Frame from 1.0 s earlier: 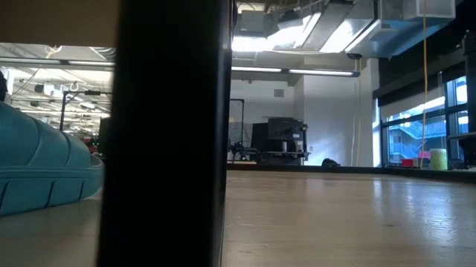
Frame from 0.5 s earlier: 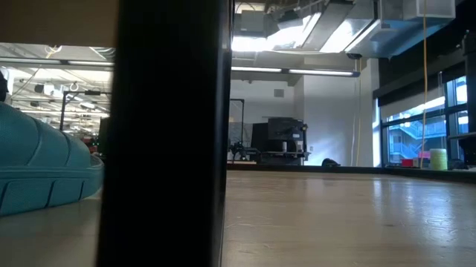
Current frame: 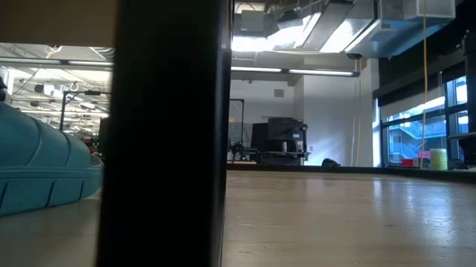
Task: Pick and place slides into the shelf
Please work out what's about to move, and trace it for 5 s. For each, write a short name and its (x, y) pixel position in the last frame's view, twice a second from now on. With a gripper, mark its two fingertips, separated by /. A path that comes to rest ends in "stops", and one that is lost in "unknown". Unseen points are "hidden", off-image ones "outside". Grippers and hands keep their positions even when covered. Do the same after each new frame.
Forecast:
robot's left gripper: outside outside outside (155, 24)/(146, 12) (134, 32)/(124, 20) (130, 51)/(123, 40) (132, 82)/(134, 74) (133, 87)/(135, 79) stops
robot's right gripper: outside (285, 30)/(295, 25) (291, 38)/(296, 46) (338, 45)/(340, 55) (361, 39)/(361, 52) (364, 43)/(364, 56) (364, 49)/(364, 63) (359, 64)/(362, 75) (364, 64)/(371, 71) (365, 86)/(369, 91) (364, 85)/(369, 93)

